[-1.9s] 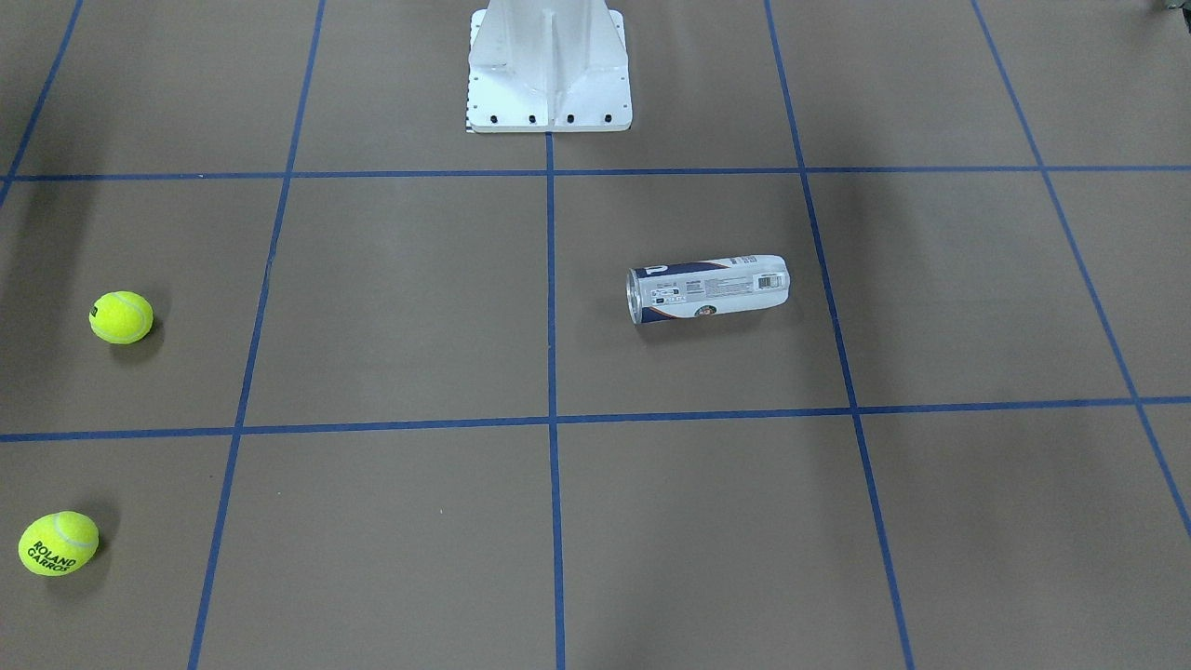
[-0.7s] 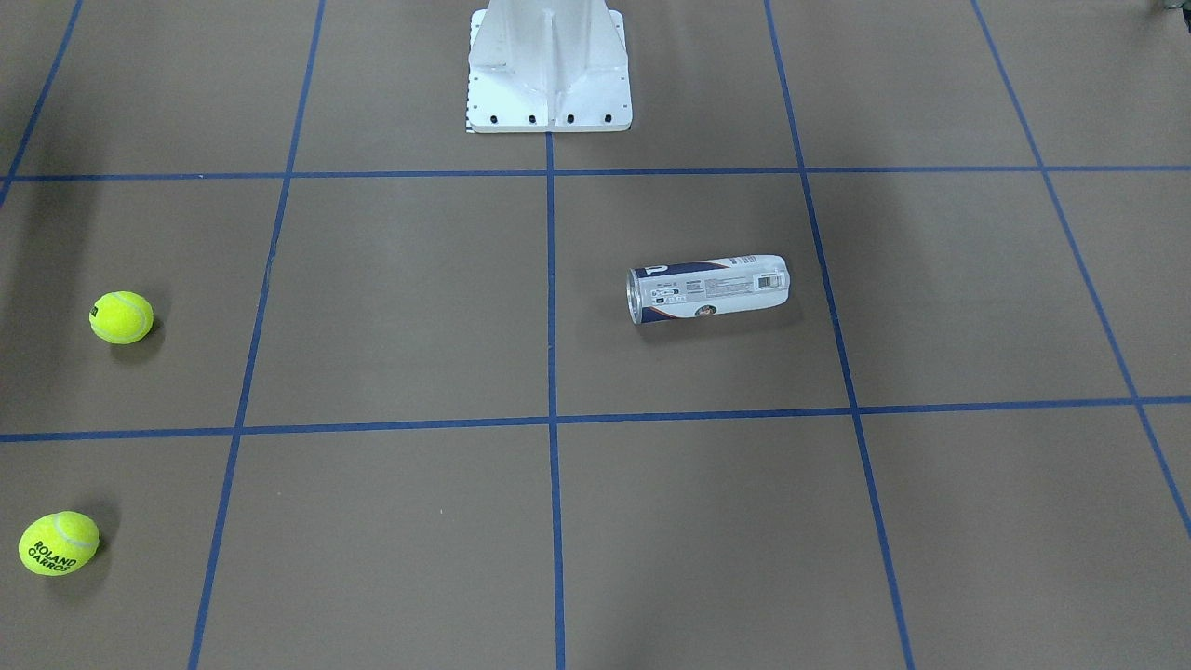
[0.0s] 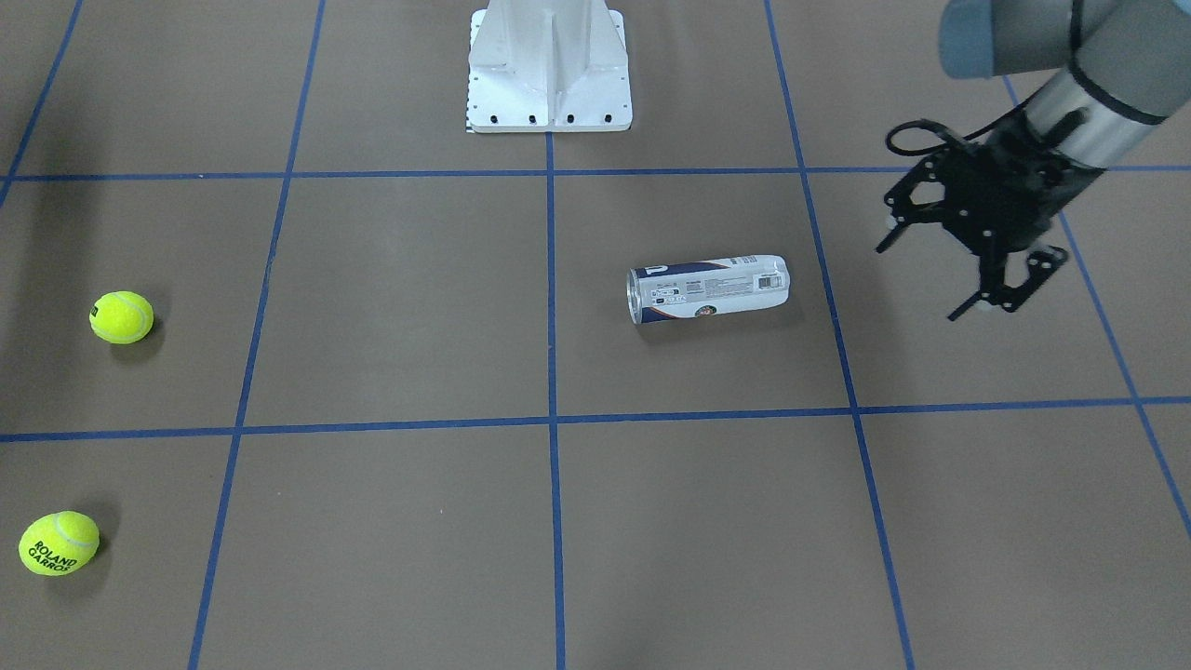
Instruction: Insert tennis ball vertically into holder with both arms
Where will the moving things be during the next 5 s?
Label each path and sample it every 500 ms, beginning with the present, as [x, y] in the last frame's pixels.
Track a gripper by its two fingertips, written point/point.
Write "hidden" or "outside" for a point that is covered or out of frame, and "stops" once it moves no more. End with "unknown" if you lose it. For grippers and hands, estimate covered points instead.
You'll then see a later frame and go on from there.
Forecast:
white tennis ball can: [709, 289] [709, 289] [709, 289] [709, 289] [709, 289] [709, 289] [709, 289] [709, 289] [709, 288] [708, 287] [676, 273]
robot's left gripper: [949, 311]/[883, 250] [738, 278]/[698, 215] [668, 290]/[647, 236] [652, 307]/[636, 255] [649, 321]/[636, 270] [644, 319]/[635, 268] [640, 316]/[632, 265] [643, 318]/[635, 267] [644, 318]/[635, 267] [644, 314]/[636, 270] [637, 306]/[629, 265]

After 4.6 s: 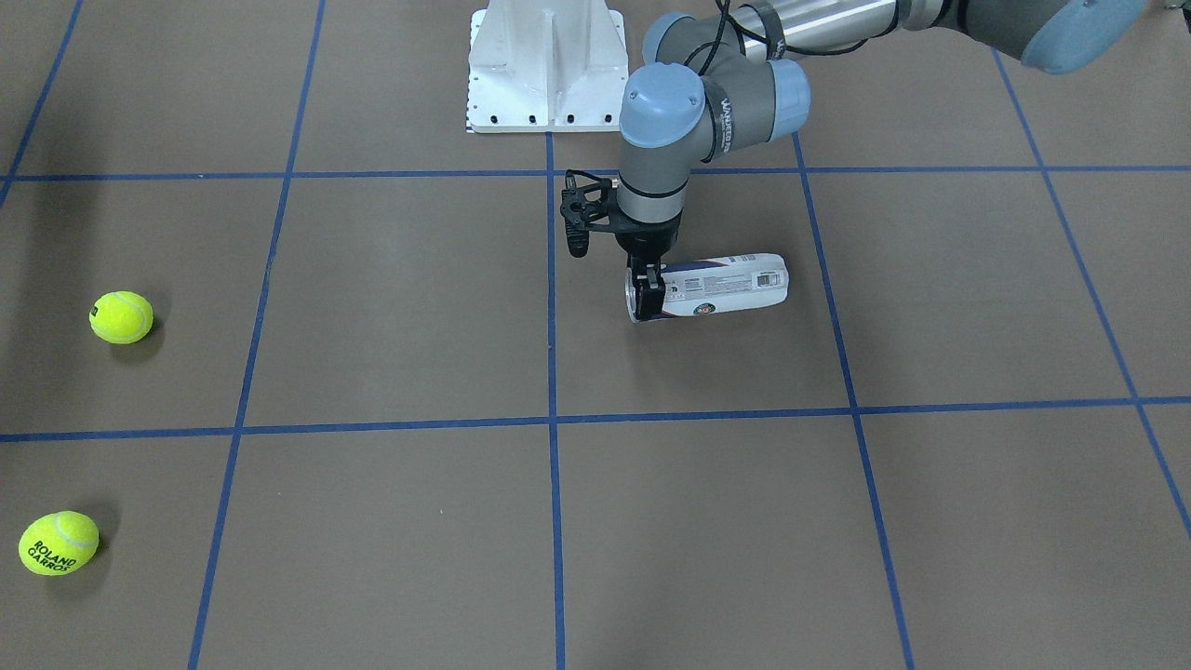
white tennis ball can: [707, 287] [666, 269] [625, 252] [591, 242] [619, 296] [643, 344] [633, 341] [624, 339] [615, 337] stops
robot's left gripper: [643, 313]/[635, 271] [638, 303]/[626, 263] [615, 274]/[575, 239] [599, 240]/[544, 196] [638, 290]/[582, 239] [689, 341]/[638, 294] [666, 328]/[617, 282] [653, 324]/[605, 281] [647, 324]/[600, 282] [647, 324]/[597, 280] [648, 320]/[590, 267]

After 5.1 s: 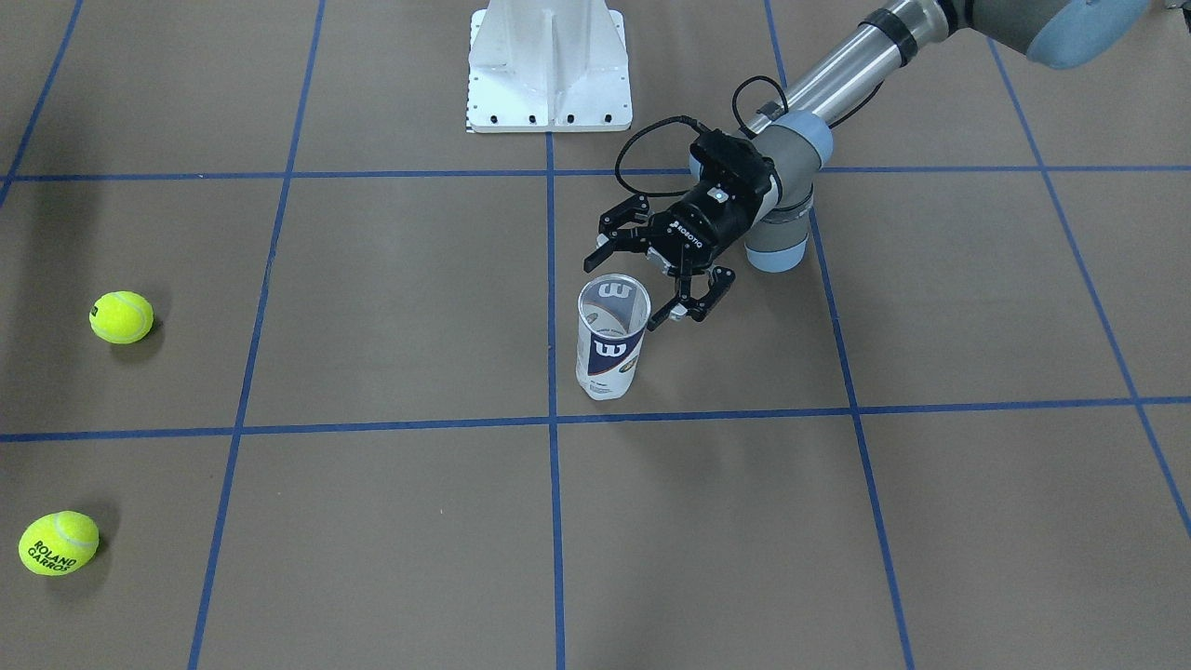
robot's left gripper: [647, 319]/[589, 265] [640, 297]/[578, 240] [724, 308]/[652, 254] [750, 326]/[690, 277] [734, 330]/[679, 286] stops
robot's right gripper: outside outside outside outside outside [49, 300]/outside [114, 304]/[43, 310] [144, 306]/[74, 312] [153, 315]/[82, 320] [158, 318]/[91, 323] [159, 318]/[108, 324]

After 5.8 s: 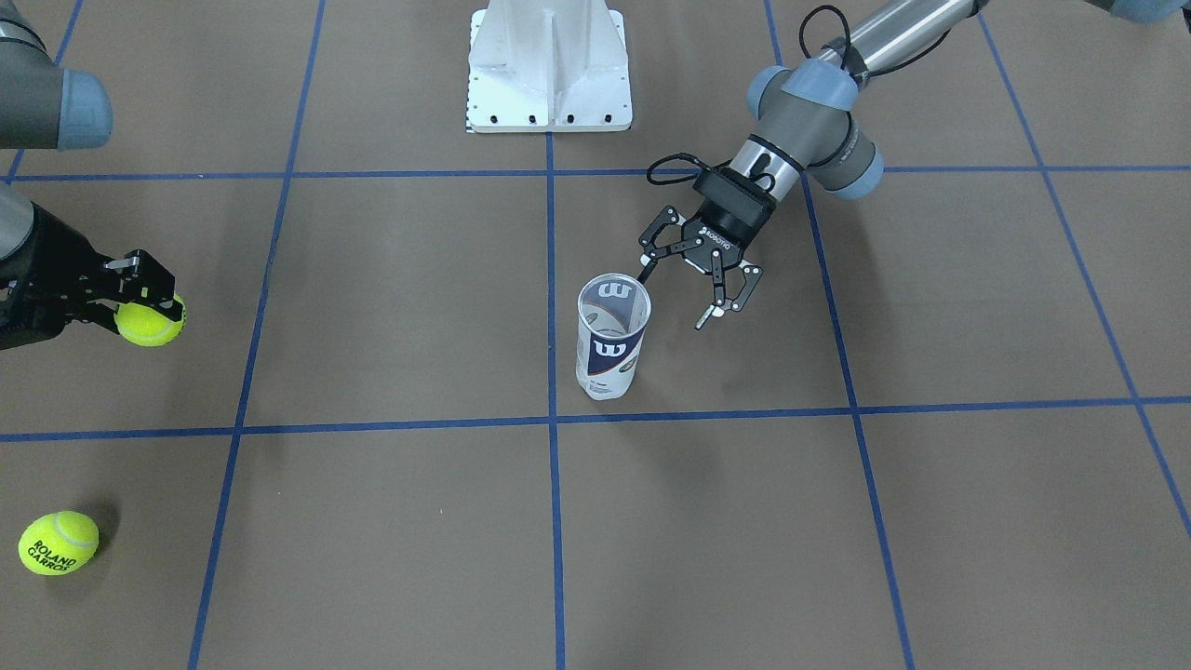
yellow tennis ball: [149, 318] [171, 320] [193, 322] [215, 323] [238, 318] [261, 313] [302, 302] [403, 271] [503, 240] [583, 231] [613, 261]
robot's left gripper: [694, 326]/[640, 286] [657, 325]/[602, 286] [656, 335]/[600, 297] [646, 349]/[589, 312] [646, 354]/[589, 318] [642, 362]/[585, 326] [635, 364]/[579, 328] [620, 372]/[564, 335] [621, 377]/[564, 342] [622, 381]/[568, 347] [620, 382]/[570, 351]
robot's right gripper: [180, 316]/[129, 328] [207, 320]/[156, 332] [234, 324]/[181, 336] [244, 324]/[191, 336] [253, 322]/[199, 335] [286, 316]/[232, 331] [325, 304]/[270, 319] [406, 275]/[350, 292] [540, 230]/[481, 248] [628, 225]/[566, 242] [649, 267]/[585, 280]

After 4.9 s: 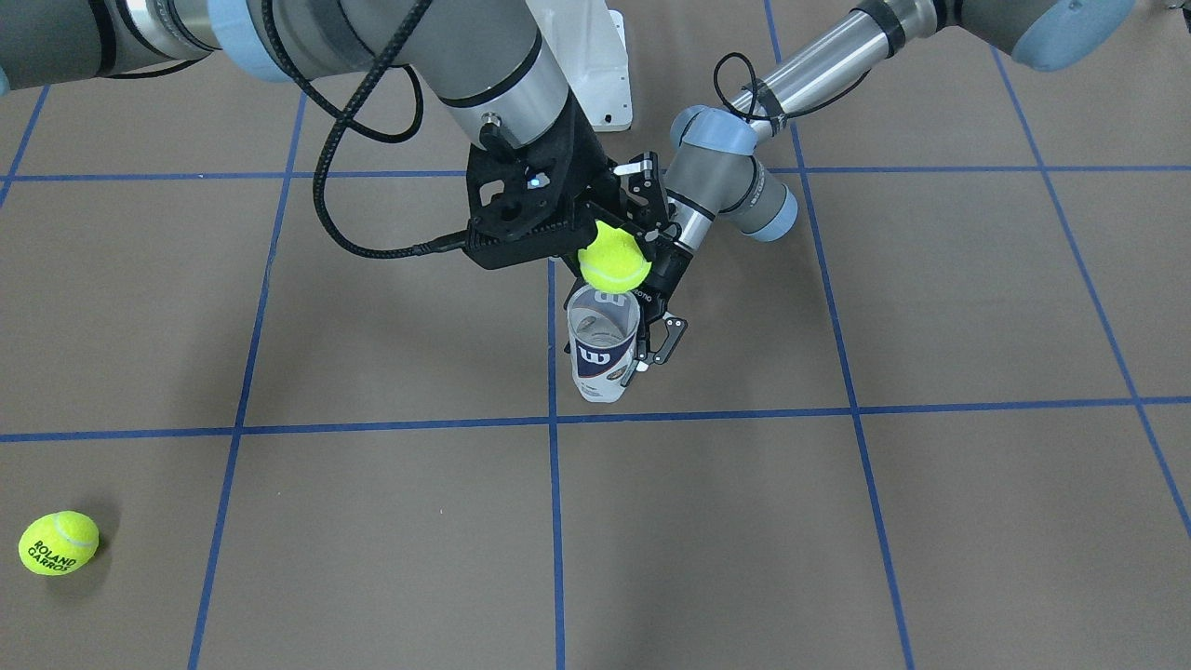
yellow tennis ball: [614, 257] [607, 281] [599, 305] [601, 306] [603, 307] [600, 336] [600, 355] [601, 363] hidden hidden hidden
robot's right gripper: [649, 259]/[586, 273] [641, 294]/[578, 304] [634, 309]/[572, 318] [634, 311]/[574, 319] [638, 307]/[575, 315] [652, 298]/[566, 310] [626, 321]/[539, 335] [547, 378]/[457, 392] [406, 448]/[310, 464] [262, 518]/[157, 537] [143, 589]/[31, 615]

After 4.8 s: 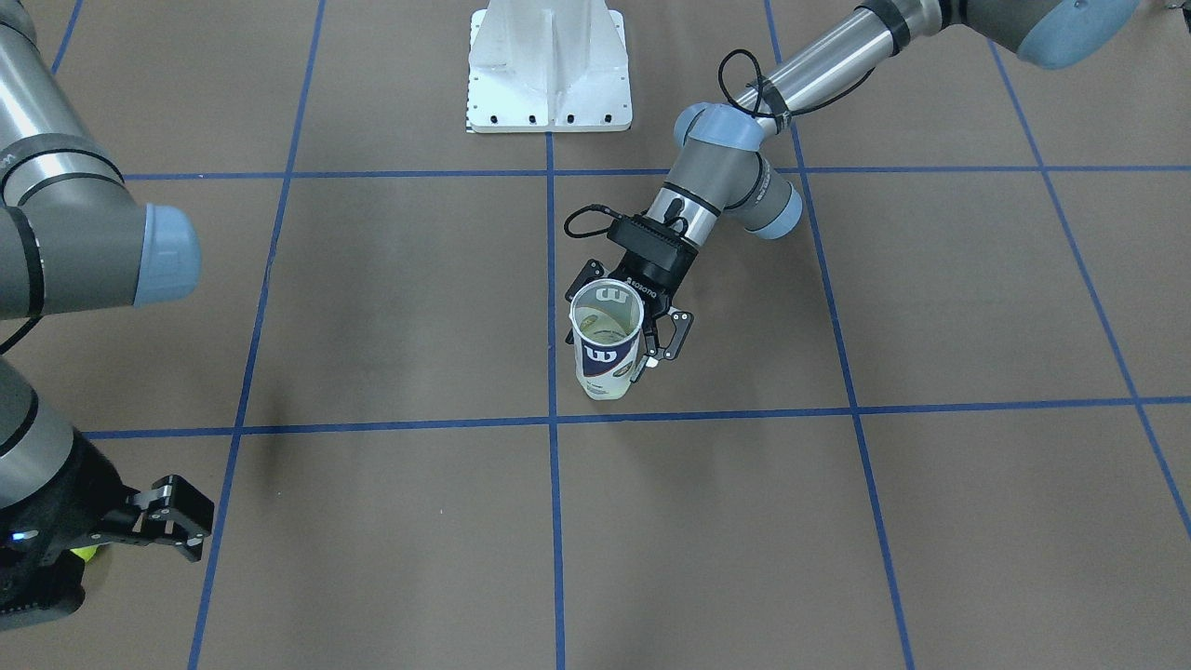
Roland Garros tennis ball: [58, 543] [58, 543] [58, 543] [55, 544] [53, 545] [36, 566] [116, 539] [295, 459] [474, 379] [561, 331] [596, 301]
robot's right gripper: [197, 553]/[87, 575] [102, 591]/outside [86, 559]/outside [106, 539]/[12, 569] [102, 533]/[10, 564] [65, 550]/outside [115, 578]/[44, 600] [365, 511]/[301, 525] [542, 385]/[479, 399] [600, 321]/[539, 335] [630, 298]/[570, 313]

